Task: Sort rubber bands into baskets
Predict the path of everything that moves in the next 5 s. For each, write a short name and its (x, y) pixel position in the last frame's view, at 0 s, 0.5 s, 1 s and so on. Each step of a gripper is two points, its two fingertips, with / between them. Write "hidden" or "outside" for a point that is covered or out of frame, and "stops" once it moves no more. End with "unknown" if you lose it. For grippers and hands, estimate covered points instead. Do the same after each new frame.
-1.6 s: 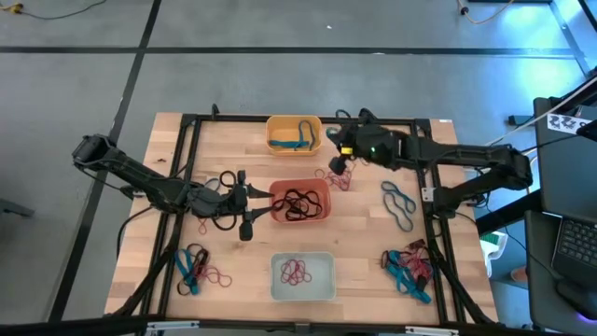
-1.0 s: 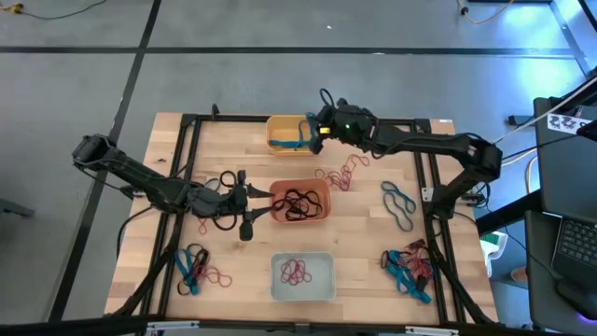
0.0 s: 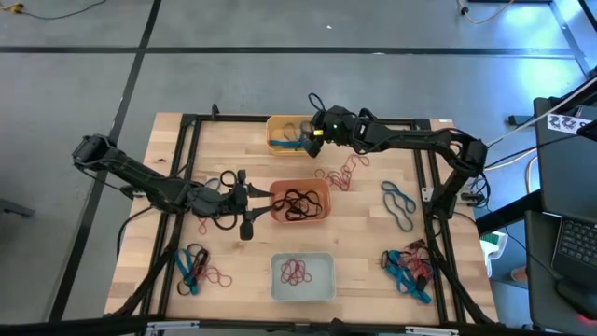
long black rubber band: hidden hidden hidden hidden hidden (207, 207) (207, 207) (207, 207) (207, 207) (216, 201) (226, 195)
short wide black rubber band: hidden hidden hidden hidden hidden (196, 198) (196, 198) (196, 198) (196, 198) (209, 196) (222, 193)
robot's left gripper: (275, 195)/(276, 206) (275, 196)/(276, 206) (275, 197)/(276, 208) (272, 199)/(273, 209) (233, 192)/(239, 200) (219, 183)/(226, 189) (216, 183)/(223, 189) (212, 187)/(218, 192) (216, 191)/(219, 194) (226, 186)/(226, 187) (237, 171)/(238, 171)
robot's right gripper: (304, 133)/(310, 125) (308, 165)/(312, 154) (326, 211)/(326, 199) (336, 240)/(335, 227) stops

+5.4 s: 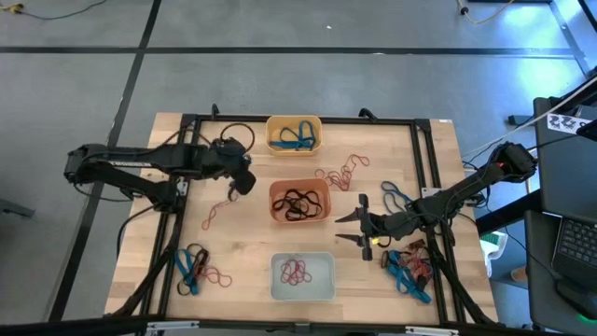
thick blue rubber band: hidden (250, 159) (253, 169) (254, 170) (257, 159) (271, 143) (285, 128) (289, 119) (287, 134) (285, 138) (284, 138)
long black rubber band: (233, 189) (260, 182) (259, 186) (258, 186) (254, 191) stops
short wide black rubber band: (232, 191) (257, 188) hidden hidden (240, 184) (240, 184) (240, 184) (240, 184) (240, 184) (240, 184) hidden
robot's left gripper: (250, 163)/(250, 163) (249, 155)/(249, 156) (254, 162)/(255, 163) (260, 163)/(260, 164) (255, 150)/(256, 151) (278, 138)/(279, 139) (291, 119)/(291, 120) (294, 114)/(295, 115) (282, 122)/(287, 129) (259, 148)/(264, 157) (250, 180)/(254, 189)
robot's right gripper: (336, 235)/(336, 223) (336, 235)/(336, 223) (332, 233)/(332, 221) (322, 214)/(324, 203) stops

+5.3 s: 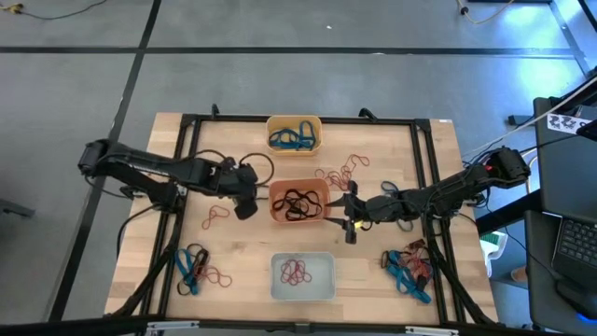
long black rubber band: (251, 194) (251, 194) (251, 194) (251, 194) (251, 194) (256, 194) (268, 195) (279, 196) (290, 197) (295, 199) (294, 199)
robot's left gripper: (250, 184)/(254, 193) (250, 189)/(252, 197) (248, 196)/(250, 203) (244, 199)/(246, 206) (245, 204)/(245, 204) (246, 201)/(246, 202) (250, 189)/(250, 190) (270, 185)/(270, 185) (297, 187)/(297, 188) (297, 196)/(297, 197) (295, 196)/(297, 206)

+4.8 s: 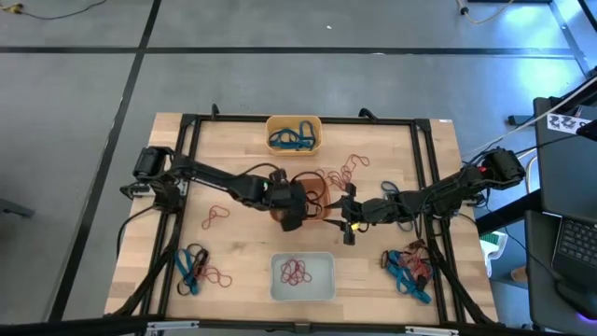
short wide black rubber band: hidden hidden hidden hidden hidden (255, 189) (256, 192) (263, 195) (280, 198) (295, 202) (299, 204)
robot's left gripper: (297, 195)/(298, 201) (287, 192)/(290, 202) (259, 179)/(262, 187) (243, 174)/(248, 184) (237, 174)/(241, 186) (237, 179)/(240, 189) (240, 184)/(241, 188) (248, 187)/(248, 188) (268, 186)/(268, 187) (291, 191)/(292, 193) (292, 189)/(295, 200)

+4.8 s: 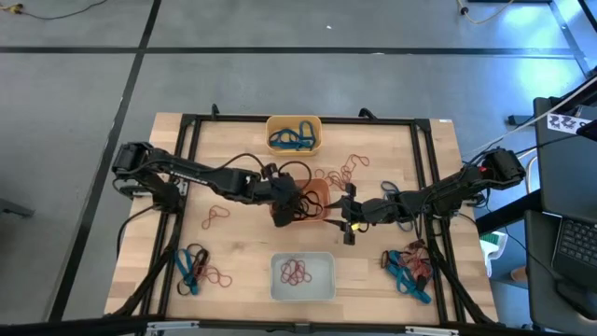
thin red rubber band: (215, 217) (215, 217) (215, 217) (215, 217) (215, 217) (215, 217) (216, 217) (218, 217) (225, 219) (250, 228) (272, 242)
robot's left gripper: (292, 191)/(294, 197) (281, 190)/(284, 202) (257, 192)/(261, 204) (232, 198)/(238, 208) (211, 206)/(220, 214) (210, 211)/(219, 217) (213, 213)/(221, 218) (219, 217)/(220, 217) (231, 219)/(232, 219) (254, 224)/(254, 224) (277, 242)/(277, 242)

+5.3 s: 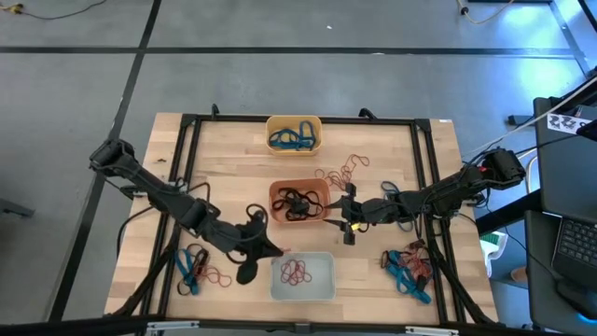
thin red rubber band: (282, 253) (292, 267) stops
thin red rubber band: (215, 276) (215, 276) (215, 276) (215, 276) (215, 276) hidden hidden hidden hidden (246, 277) (271, 276)
robot's left gripper: (282, 254)/(282, 254) (292, 268)/(292, 268) (297, 264)/(297, 267) (286, 267)/(284, 277) (250, 271)/(250, 279) (233, 275)/(232, 283) (228, 273)/(227, 282) (227, 275)/(227, 277) (233, 273)/(233, 273) (251, 268)/(251, 268) (275, 270)/(275, 271)

